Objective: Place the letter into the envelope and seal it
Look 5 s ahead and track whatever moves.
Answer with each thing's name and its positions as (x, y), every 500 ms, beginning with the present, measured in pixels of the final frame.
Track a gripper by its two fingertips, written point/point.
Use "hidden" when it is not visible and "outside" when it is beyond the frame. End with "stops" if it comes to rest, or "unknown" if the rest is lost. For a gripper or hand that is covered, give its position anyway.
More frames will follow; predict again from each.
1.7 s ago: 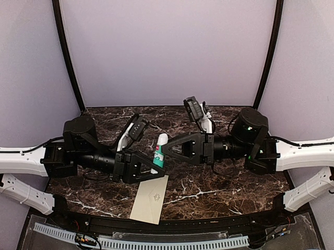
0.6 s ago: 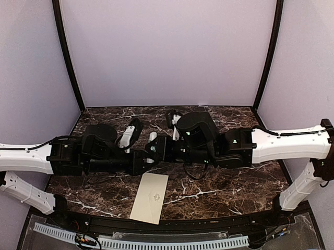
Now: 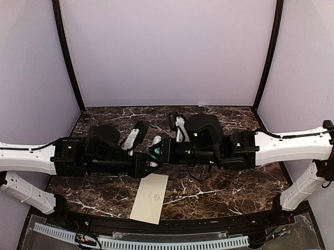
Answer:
green and white glue stick: (156, 152) (158, 147) (158, 146) (156, 148) (154, 146) (156, 148) (156, 149) (155, 148) (155, 148) (156, 147) (158, 145)
robot's left gripper: (157, 164)/(161, 165) (167, 162)/(168, 163) (167, 164)/(166, 166) (158, 158)/(162, 159) (156, 158)/(160, 159) (159, 163)/(162, 164) (165, 166)/(165, 168) (158, 158)/(161, 159) (159, 162)/(162, 164) stops
robot's right gripper: (151, 149)/(155, 150) (156, 144)/(157, 144) (157, 145)/(157, 145) (147, 136)/(157, 137) (148, 145)/(157, 146) (154, 148)/(156, 149) (161, 139)/(161, 139) (159, 139)/(164, 138) (146, 147)/(156, 146) (150, 144)/(154, 145) (153, 142)/(157, 142)

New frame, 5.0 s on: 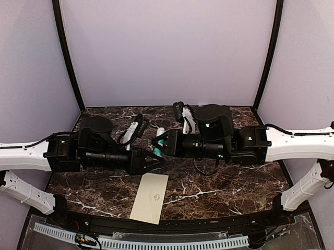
green and white glue stick: (159, 145) (161, 146) (164, 146) (161, 143) (155, 136) (154, 141) (155, 145) (157, 148) (160, 150) (164, 152) (165, 152)
robot's left gripper: (158, 159)/(164, 161) (162, 157)/(165, 159) (166, 160)/(167, 162) (168, 170)/(166, 172) (158, 151)/(160, 153) (154, 156)/(158, 157) (155, 159)/(159, 160) (157, 162)/(161, 164) (163, 164)/(166, 166) (169, 172)/(167, 174) (170, 174)/(169, 176)
robot's right gripper: (153, 141)/(157, 142) (155, 138)/(159, 140) (159, 138)/(160, 139) (163, 150)/(161, 148) (177, 125)/(181, 127) (155, 135)/(170, 139) (149, 141)/(162, 144) (150, 143)/(155, 144) (154, 142)/(157, 142) (158, 146)/(157, 145) (164, 153)/(161, 147)

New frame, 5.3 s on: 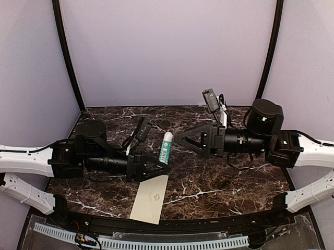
green and white glue stick: (165, 151) (159, 150) (157, 152) (159, 151) (162, 150) (157, 144) (151, 138) (151, 145) (152, 150) (154, 150) (159, 151)
robot's left gripper: (168, 167)/(169, 168) (157, 163)/(161, 164) (159, 167)/(163, 168) (161, 167)/(164, 168) (169, 171)/(169, 173) (168, 176)/(165, 179) (156, 154)/(158, 156) (152, 162)/(156, 164) (154, 164)/(158, 165) (155, 164)/(159, 166) (164, 169)/(165, 171)
robot's right gripper: (175, 139)/(178, 135) (168, 146)/(182, 148) (153, 150)/(162, 152) (155, 149)/(159, 150) (157, 149)/(157, 147) (162, 157)/(159, 154) (170, 132)/(177, 133) (157, 146)/(164, 148) (149, 147)/(158, 149) (148, 149)/(152, 149) (152, 149)/(153, 149)

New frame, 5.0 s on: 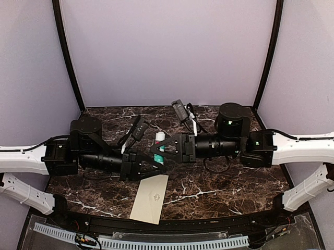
green and white glue stick: (159, 151) (161, 158) (151, 148) (143, 142) (147, 149) (150, 152) (153, 154) (159, 156) (160, 158) (160, 159) (157, 160)
robot's left gripper: (164, 168)/(165, 170) (164, 177)/(162, 179) (160, 164)/(160, 166) (145, 157)/(149, 158) (149, 163)/(153, 164) (151, 165)/(155, 167) (157, 169)/(159, 170) (161, 177)/(159, 179) (161, 177)/(159, 179) (162, 177)/(162, 179) (155, 170)/(158, 171)
robot's right gripper: (152, 149)/(153, 148) (158, 159)/(156, 157) (172, 142)/(171, 138) (166, 144)/(176, 147) (150, 147)/(158, 149) (143, 146)/(150, 147) (149, 147)/(152, 148) (157, 155)/(155, 153) (165, 155)/(158, 149) (166, 144)/(170, 143) (156, 148)/(166, 151)

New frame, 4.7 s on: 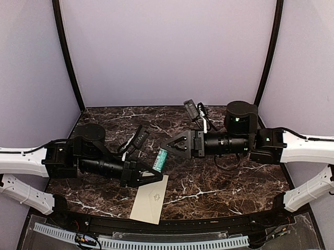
green and white glue stick: (160, 160) (155, 160) (157, 161) (162, 158) (160, 143) (157, 142) (155, 143) (154, 144) (138, 124) (128, 121) (122, 120)
robot's left gripper: (160, 175)/(162, 177) (154, 172)/(157, 173) (157, 174)/(160, 176) (164, 175)/(162, 177) (158, 154)/(155, 158) (163, 157)/(163, 159) (159, 150)/(158, 150) (158, 150)/(157, 151) (139, 129)/(141, 129) (125, 126)/(127, 127) (122, 124)/(125, 126)
robot's right gripper: (162, 146)/(169, 146) (148, 155)/(157, 157) (152, 155)/(155, 156) (159, 153)/(158, 152) (157, 134)/(157, 133) (152, 138)/(152, 137) (149, 141)/(150, 140) (148, 143)/(150, 141) (188, 130)/(202, 133) (217, 145)/(233, 150) (209, 147)/(223, 147)

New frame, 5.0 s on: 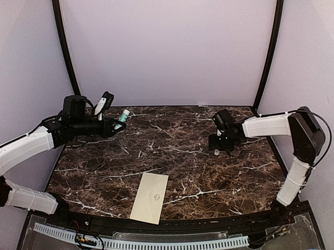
small white glue cap: (217, 152) hidden hidden (199, 165) (185, 191) (180, 193) (175, 194) (174, 194) (174, 194) hidden hidden
robot's right gripper: (210, 146)/(223, 147) (215, 150)/(221, 151) (215, 151)/(218, 151) (195, 168)/(198, 168) (182, 191)/(185, 191) (179, 189)/(184, 189) (177, 190)/(183, 188) (175, 190)/(179, 189) (175, 194)/(178, 193) (178, 188)/(179, 188) (201, 171)/(201, 171)

